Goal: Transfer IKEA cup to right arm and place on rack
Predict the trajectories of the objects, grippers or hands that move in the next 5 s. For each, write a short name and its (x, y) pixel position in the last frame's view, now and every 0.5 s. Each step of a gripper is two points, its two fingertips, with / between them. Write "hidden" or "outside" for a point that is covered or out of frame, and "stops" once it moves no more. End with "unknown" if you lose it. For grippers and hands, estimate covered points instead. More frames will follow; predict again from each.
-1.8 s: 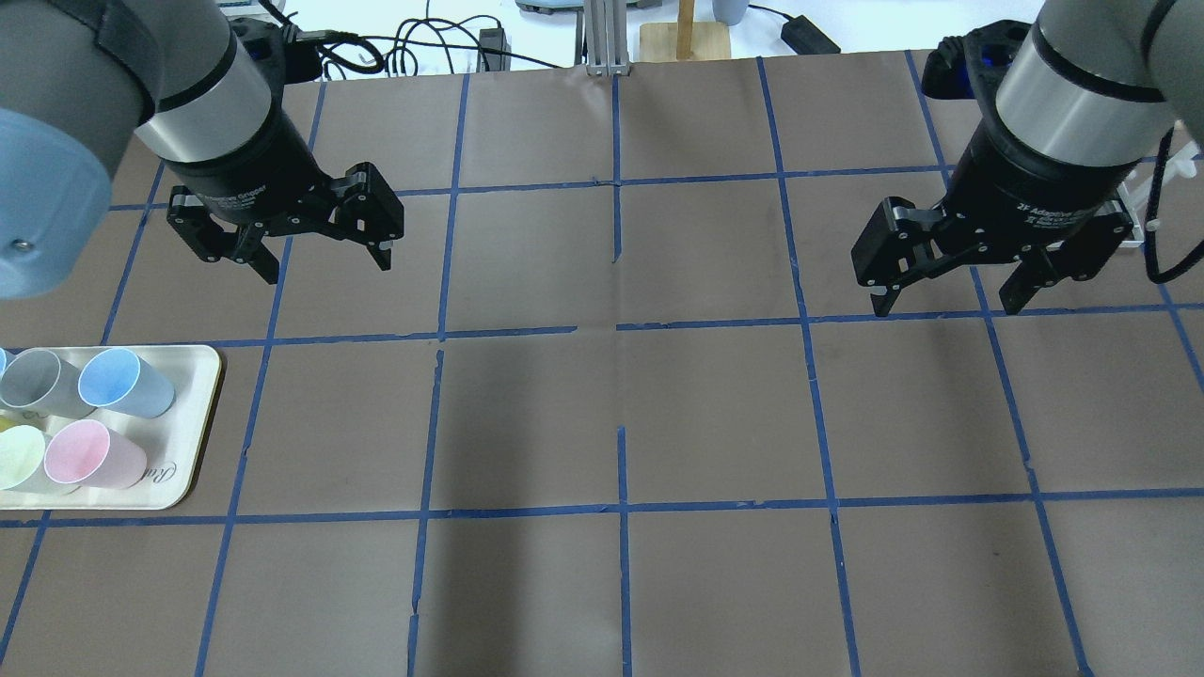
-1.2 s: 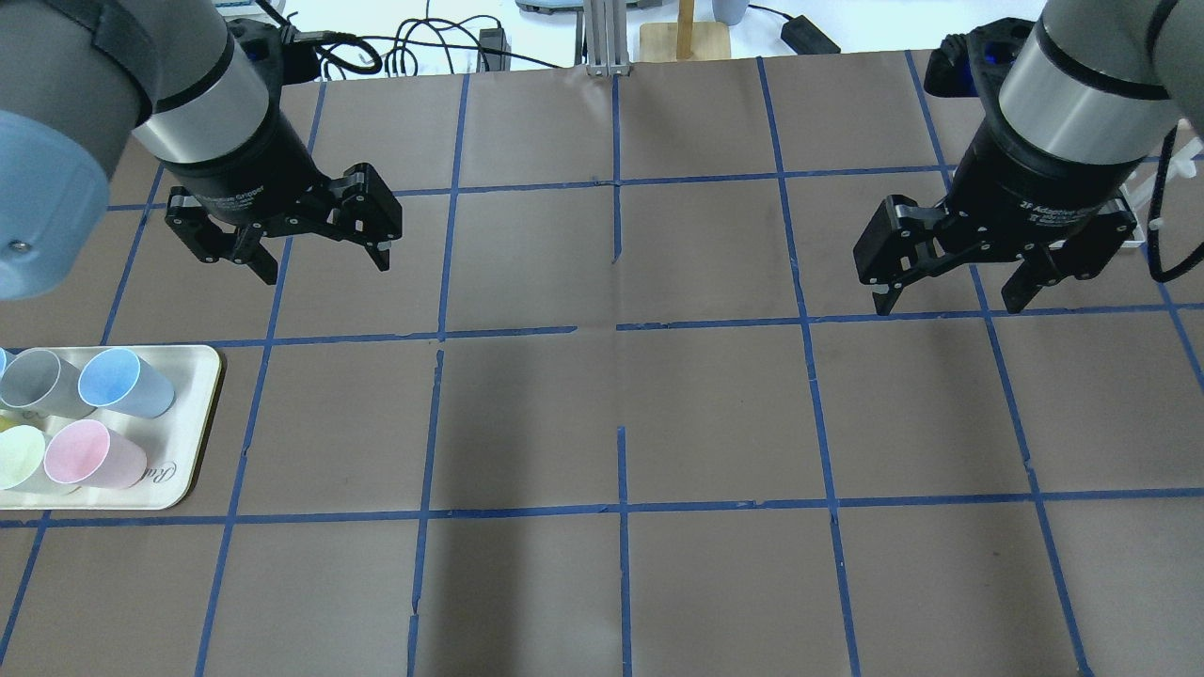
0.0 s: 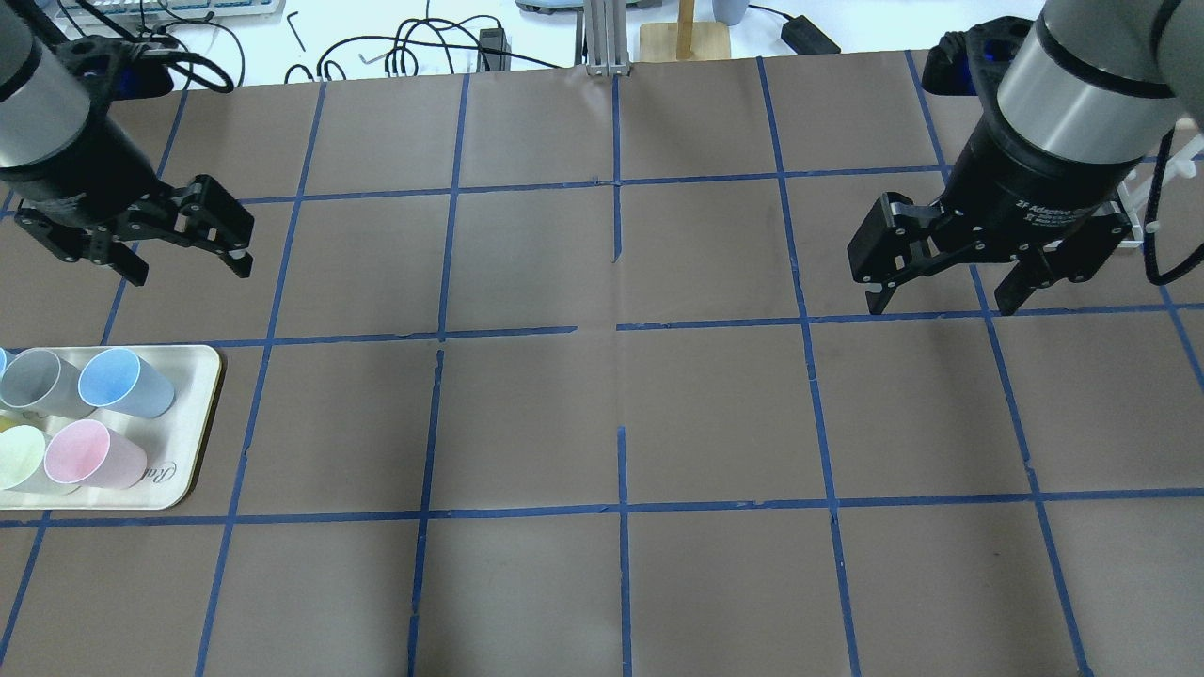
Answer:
robot's left gripper: (146, 272)/(242, 265) (2, 302)/(89, 298) outside/(17, 319) outside outside outside outside outside outside outside outside
robot's right gripper: (878, 303)/(995, 305) (802, 277)/(910, 311) (746, 247)/(840, 312) (680, 193)/(752, 287) (640, 166)/(697, 268) (653, 166)/(701, 269) (651, 141)/(681, 253) (649, 143)/(674, 258) (645, 136)/(666, 252) (646, 150)/(666, 264) (661, 112)/(670, 230)

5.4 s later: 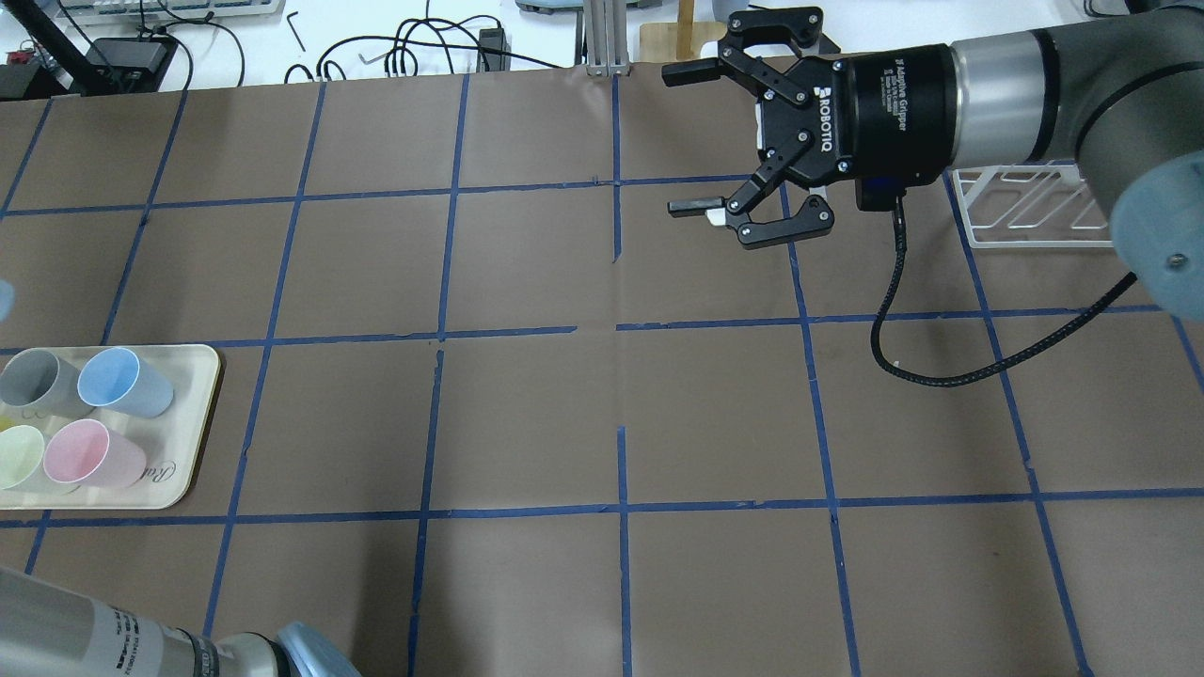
pale blue cup: (0, 290) (72, 224) (200, 192) (338, 175) (407, 162) (476, 148) (500, 141) (504, 139) (507, 139) (509, 139) (529, 125)
robot's left gripper: outside (67, 236)/(67, 235) (217, 209)/(217, 207) (363, 196)/(363, 194) (449, 174)/(448, 172) (493, 169)/(493, 167) (510, 166)/(509, 164) (514, 163)/(514, 161) (515, 163)/(514, 157) (514, 175)/(507, 139) (494, 166)/(478, 101)
robot's right gripper: (665, 84)/(670, 205) (663, 76)/(666, 196) (661, 82)/(663, 193) (614, 112)/(623, 222) (597, 115)/(604, 219) (584, 98)/(589, 202) (579, 81)/(580, 179) (542, 92)/(544, 192) (524, 101)/(527, 189) (520, 106)/(522, 181) (536, 97)/(537, 171)

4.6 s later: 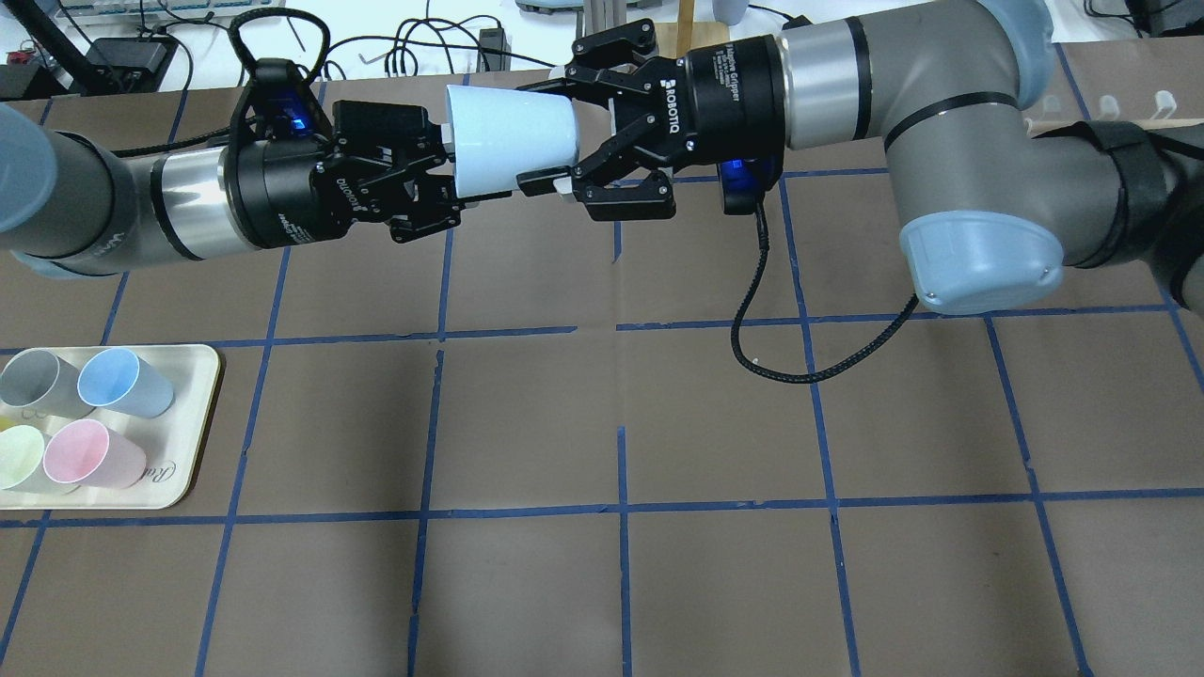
pale blue cup: (510, 139) (531, 124) (554, 110) (593, 127) (636, 180) (754, 300) (877, 287) (1007, 239) (1070, 207) (1075, 190) (1080, 173)
robot's left gripper: (514, 175)/(507, 138) (487, 162)/(470, 92) (399, 164)/(374, 88) (313, 227)/(290, 162) (260, 265)/(264, 213) (296, 261)/(360, 223) (274, 236)/(365, 213) (306, 232)/(400, 210) (303, 225)/(398, 208) (296, 216)/(390, 202) (292, 227)/(388, 220)
robot's right gripper: (521, 105)/(523, 180) (539, 96)/(540, 170) (568, 80)/(567, 154) (605, 85)/(608, 169) (633, 127)/(650, 210) (734, 257)/(781, 310) (851, 255)/(911, 294) (996, 195)/(1064, 225) (1063, 163)/(1132, 186) (1074, 142)/(1138, 159) (1069, 138)/(1131, 154)

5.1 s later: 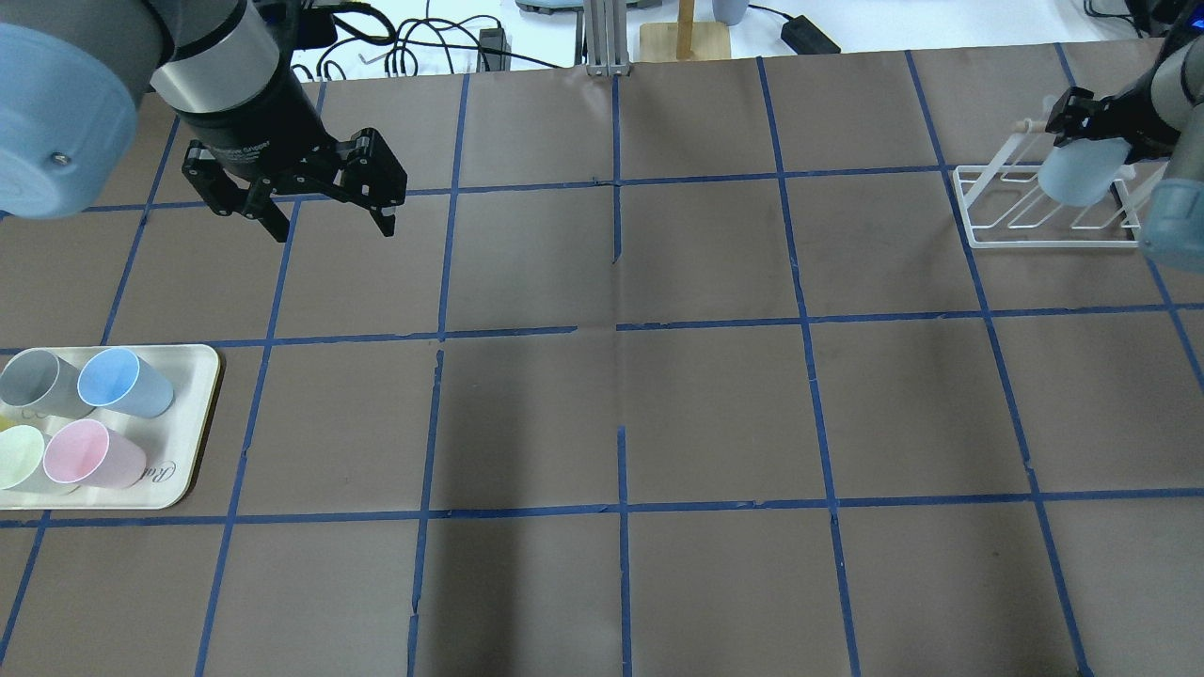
pale blue cup: (1082, 169) (1077, 169) (1072, 169) (1067, 174) (1064, 180) (1058, 188) (1056, 196) (1057, 197) hidden hidden hidden
robot's left gripper: (291, 230)/(388, 225) (295, 235)/(391, 231) (298, 235)/(394, 230) (297, 233)/(393, 228) (293, 225)/(388, 218) (290, 208)/(386, 202) stops
robot's right gripper: (1068, 136)/(1130, 152) (1068, 126)/(1128, 142) (1058, 136)/(1116, 152) (1054, 146)/(1110, 162) (1048, 154)/(1103, 170) (1047, 151)/(1110, 169) (1046, 143)/(1124, 165) (1061, 140)/(1145, 163) (1063, 184)/(1163, 210) (957, 229)/(1063, 243) (867, 271)/(972, 271)

